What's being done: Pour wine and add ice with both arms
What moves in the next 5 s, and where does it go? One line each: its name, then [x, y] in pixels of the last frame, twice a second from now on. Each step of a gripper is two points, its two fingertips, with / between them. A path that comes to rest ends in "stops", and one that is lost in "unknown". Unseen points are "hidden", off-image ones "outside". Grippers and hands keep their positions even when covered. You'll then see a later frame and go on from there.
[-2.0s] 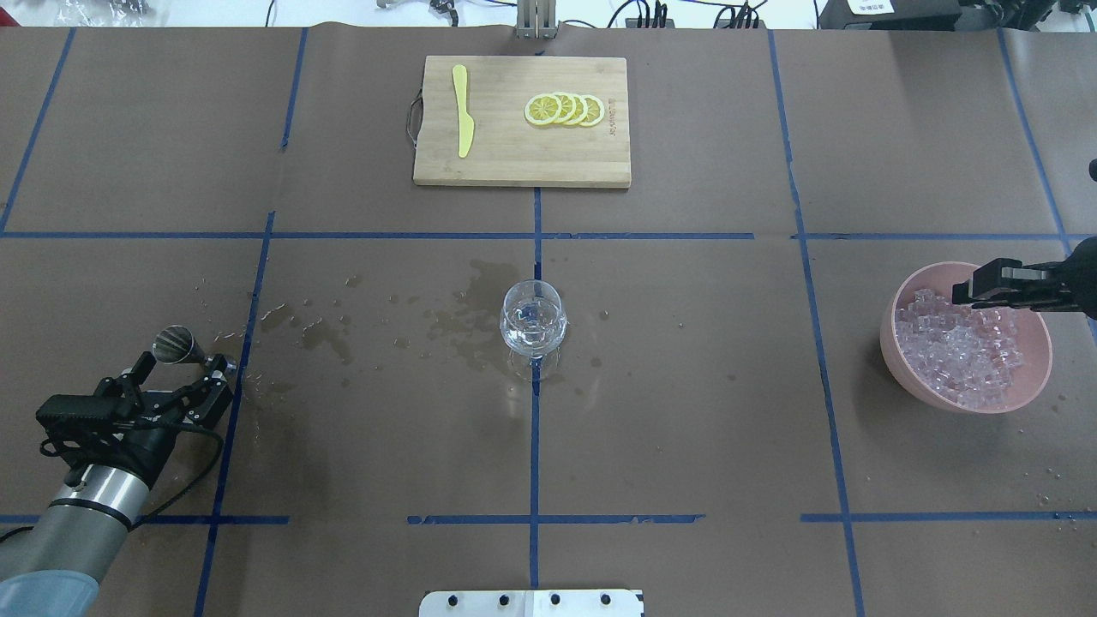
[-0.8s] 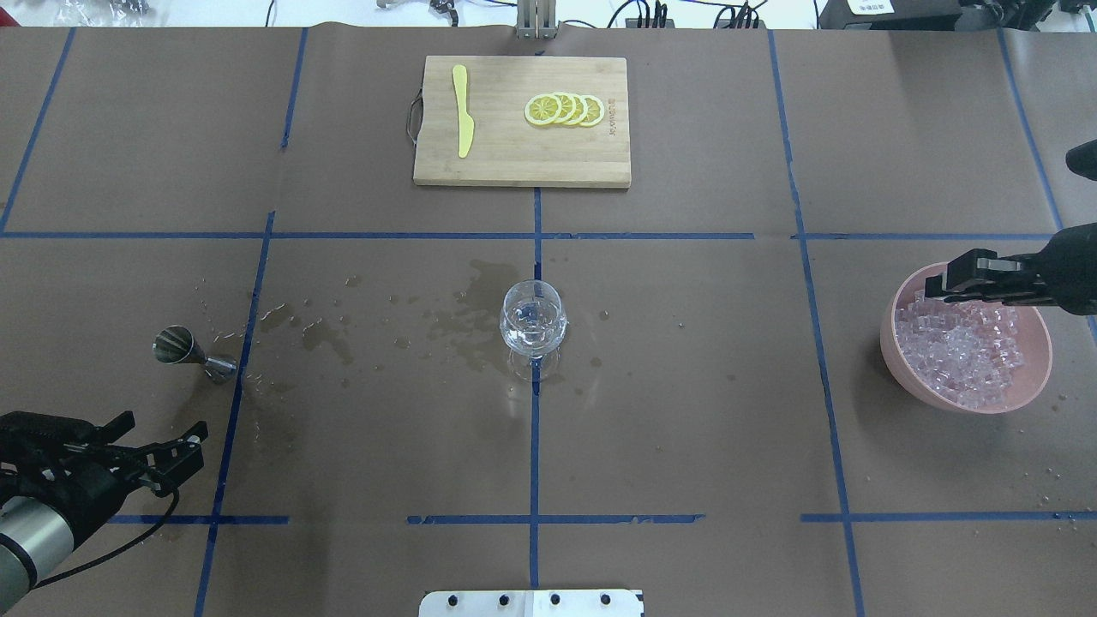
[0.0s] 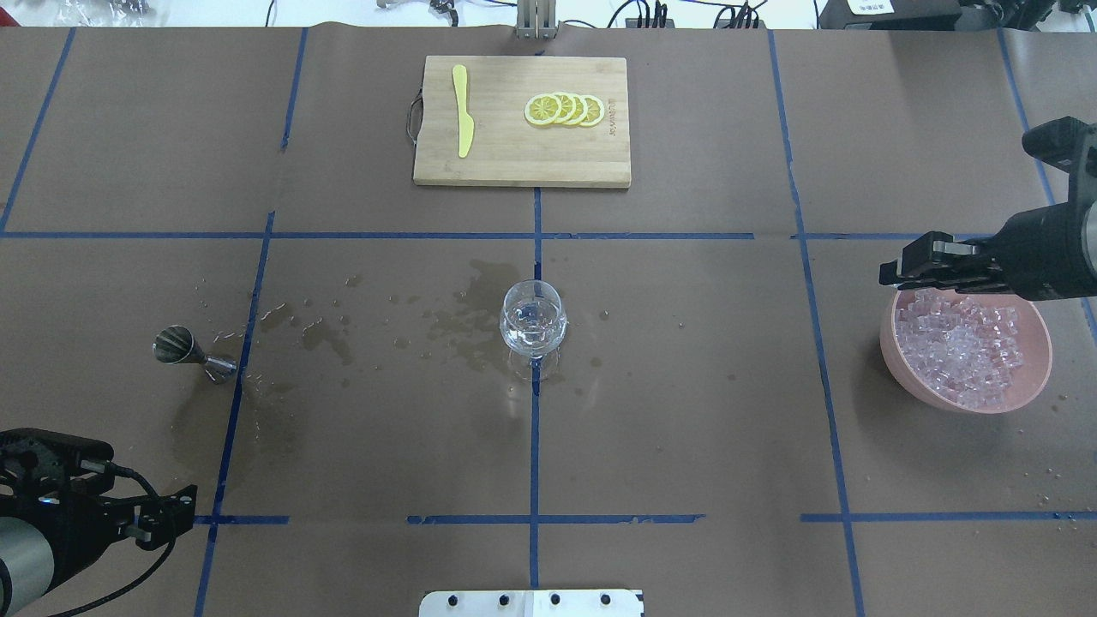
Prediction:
clear ice cube: [891, 286] [845, 288] [773, 273] [711, 281] [675, 297] [614, 301] [556, 296] [538, 294] [520, 292] [524, 306] [533, 319]
robot's left gripper: [116, 479]/[192, 493] [105, 498]/[183, 517] [91, 470]/[168, 496] [62, 413]/[136, 447] [36, 349]/[109, 389] outside/[73, 331] outside/[13, 287] outside outside outside outside
robot's right gripper: [880, 275]/[894, 279] [838, 276]/[853, 281] [762, 262]/[778, 267] [699, 267]/[715, 272] [665, 285]/[682, 291] [601, 288]/[619, 293] [551, 288]/[569, 292] [526, 292]/[545, 296] [514, 288]/[535, 292] [496, 279]/[552, 292] [495, 267]/[574, 285]

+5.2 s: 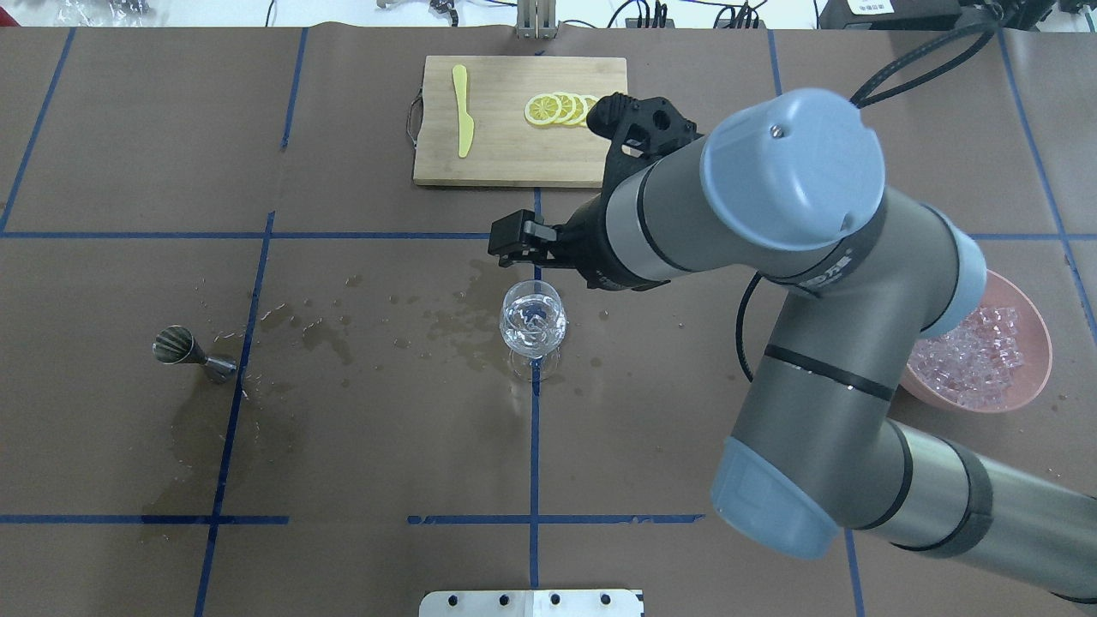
robot's right gripper: [506, 257]/[585, 277] [591, 180]/[670, 209] [690, 145]/[770, 163] [807, 142]/[885, 140] [950, 141]/[1022, 125] [1089, 149]/outside outside outside outside outside outside

